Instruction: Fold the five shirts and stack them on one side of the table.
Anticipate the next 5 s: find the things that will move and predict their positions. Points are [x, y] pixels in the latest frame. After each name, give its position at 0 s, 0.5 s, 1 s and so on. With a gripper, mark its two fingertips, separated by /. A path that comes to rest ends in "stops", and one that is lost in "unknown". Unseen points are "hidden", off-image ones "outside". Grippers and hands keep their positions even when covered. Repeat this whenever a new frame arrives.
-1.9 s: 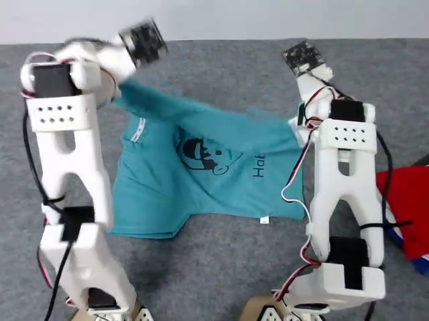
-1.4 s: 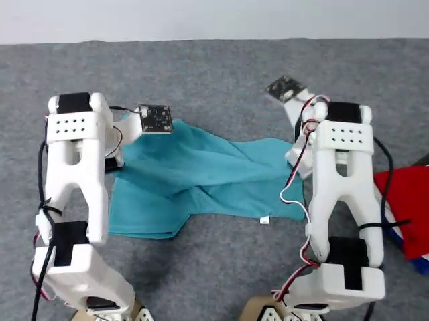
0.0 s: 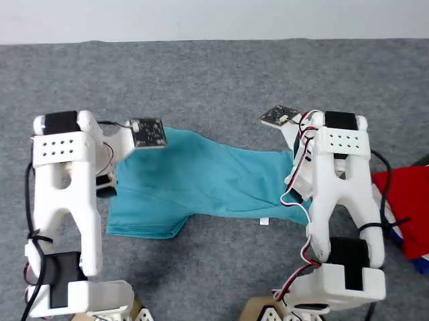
left gripper: [106, 190]/[103, 207] [104, 156]/[113, 169] [127, 152]/[137, 160] [123, 138]/[129, 142] [117, 124]/[122, 128] [106, 123]/[112, 127] [75, 144]/[82, 148] [0, 185]/[7, 187] outside outside outside
right gripper: [304, 205]/[310, 199] [300, 188]/[314, 180] [284, 165]/[294, 161] [282, 151]/[289, 148] [291, 138]/[298, 135] [284, 127]/[291, 125] [260, 146]/[266, 142] [193, 188]/[199, 180] [161, 226]/[170, 208] [151, 235]/[160, 218] [155, 217]/[159, 210]

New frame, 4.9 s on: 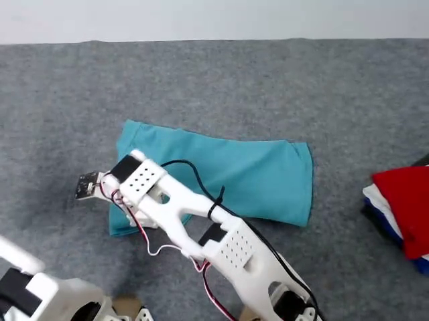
teal T-shirt: [202, 178] [208, 176] [215, 174] [219, 173] stops
right gripper: [153, 221]/[157, 214] [163, 201]/[167, 195] [173, 181]/[177, 176] [177, 165]/[182, 161] [178, 168]/[187, 160] [180, 171]/[192, 161] [205, 151]/[216, 144] [240, 152]/[259, 150] [270, 172]/[301, 175] [283, 176]/[315, 181] [286, 181]/[313, 182]

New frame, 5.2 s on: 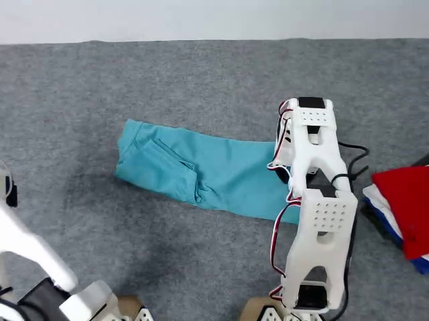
teal T-shirt: [219, 173] [217, 173] [239, 175] [244, 175] [223, 169] [206, 165] [198, 165] [194, 166] [191, 167] stops
left gripper: [5, 209]/[13, 206] [5, 209]/[13, 206] [5, 209]/[13, 206] [6, 208]/[14, 206] [7, 208]/[15, 205] [12, 212]/[20, 210] [21, 225]/[29, 223] [31, 240]/[39, 239] [51, 248]/[60, 248] [92, 227]/[100, 229] [129, 196]/[136, 200]
right gripper: [286, 183]/[310, 183] [278, 183]/[287, 183] [315, 185]/[323, 186] [310, 180]/[317, 181] [250, 162]/[257, 160] [193, 159]/[200, 156] [167, 162]/[173, 158] [159, 157]/[171, 151] [182, 145]/[198, 138] [227, 144]/[238, 141] [231, 149]/[239, 147]

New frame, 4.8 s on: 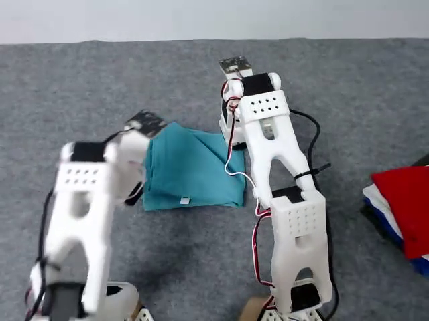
teal T-shirt: [191, 167] [191, 167] [192, 168] [192, 168] [193, 169] [194, 170] [194, 170] [194, 170] [200, 167] [204, 165] [204, 165]
left gripper: [119, 202]/[126, 206] [145, 187]/[151, 191] [146, 186]/[152, 190] [147, 185]/[153, 189] [149, 190]/[155, 194] [144, 199]/[150, 203] [134, 184]/[140, 188] [147, 181]/[153, 185] [140, 190]/[146, 194] [134, 176]/[141, 180] [143, 154]/[149, 158]
right gripper: [235, 150]/[242, 148] [227, 148]/[234, 146] [228, 149]/[235, 147] [230, 149]/[237, 147] [232, 150]/[240, 148] [241, 146]/[249, 144] [249, 139]/[256, 137] [232, 142]/[240, 140] [238, 142]/[246, 140] [245, 135]/[253, 133] [255, 120]/[262, 118]

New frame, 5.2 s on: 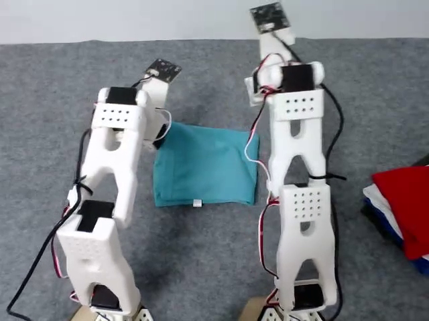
left gripper: [148, 148]/[155, 151] [163, 141]/[169, 144] [158, 148]/[164, 151] [153, 136]/[160, 138] [151, 134]/[170, 136] [158, 150]/[172, 153] [161, 141]/[172, 143] [163, 130]/[173, 132] [161, 116]/[180, 115] [127, 121]/[142, 120] [93, 127]/[104, 124]
right gripper: [260, 112]/[267, 110] [278, 114]/[286, 113] [286, 118]/[293, 117] [286, 118]/[293, 117] [284, 124]/[291, 123] [284, 124]/[291, 123] [284, 124]/[291, 123] [284, 124]/[291, 123] [284, 124]/[291, 123] [264, 148]/[271, 146] [244, 172]/[251, 170]

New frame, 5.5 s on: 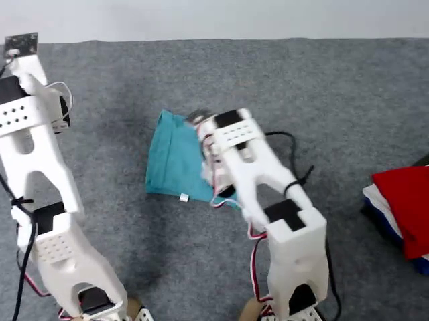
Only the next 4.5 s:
left gripper: [59, 132]/[66, 129] [59, 132]/[66, 129] [59, 132]/[66, 129] [59, 132]/[66, 129] [40, 133]/[47, 130] [30, 134]/[38, 130] [30, 134]/[38, 130] [31, 135]/[38, 130] [31, 136]/[39, 132] [33, 137]/[41, 133]
right gripper: [225, 197]/[231, 193] [216, 182]/[222, 179] [208, 170]/[215, 167] [193, 161]/[200, 158] [177, 170]/[183, 166] [171, 168]/[176, 163] [171, 156]/[177, 151] [176, 145]/[181, 140] [183, 134]/[188, 129] [187, 132]/[192, 127]

